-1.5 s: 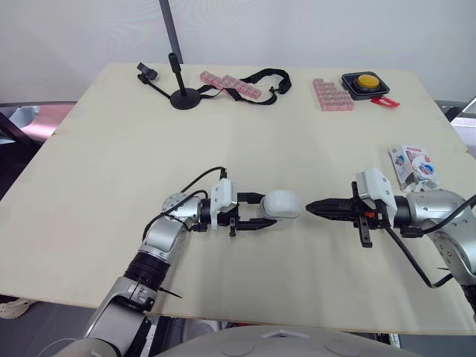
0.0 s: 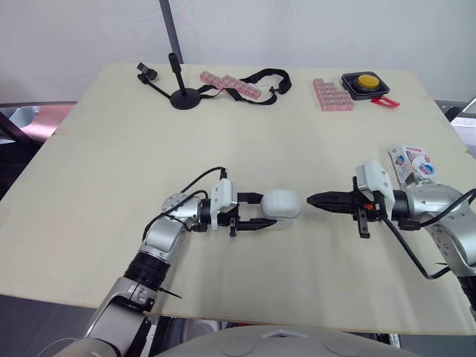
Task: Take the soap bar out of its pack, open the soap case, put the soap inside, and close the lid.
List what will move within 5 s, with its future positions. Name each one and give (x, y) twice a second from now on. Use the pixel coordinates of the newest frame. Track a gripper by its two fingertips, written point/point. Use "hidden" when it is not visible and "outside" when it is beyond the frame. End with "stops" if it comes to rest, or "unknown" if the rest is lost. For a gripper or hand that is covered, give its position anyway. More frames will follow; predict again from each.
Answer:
white soap case: (280, 209) (280, 209) (279, 209) (278, 209) (279, 208) (275, 207) (267, 203) (260, 206) (261, 219) (258, 221) (258, 221)
left gripper: (277, 221)/(274, 199) (277, 221)/(274, 199) (277, 221)/(273, 199) (276, 221)/(273, 199) (276, 220)/(273, 199) (274, 218)/(271, 197) (267, 207)/(264, 201) (262, 203)/(260, 208) (265, 217)/(262, 218) (258, 220)/(255, 217) (232, 213)/(223, 201)
right gripper: (306, 201)/(307, 199) (290, 199)/(291, 196) (279, 197)/(280, 195) (276, 198)/(277, 196) (290, 185)/(291, 183) (320, 217)/(322, 198) (314, 229)/(316, 197) (309, 238)/(310, 196) (307, 238)/(308, 197) (306, 238)/(307, 197) (318, 237)/(321, 200)

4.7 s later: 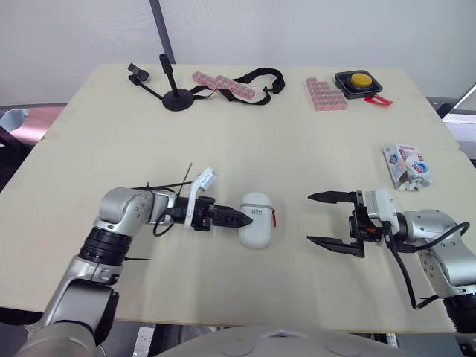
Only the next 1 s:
left gripper: (253, 221)/(249, 216) (223, 210)/(211, 193) (212, 209)/(198, 183)
right gripper: (306, 237)/(307, 197) (324, 238)/(329, 202) (336, 240)/(344, 205)

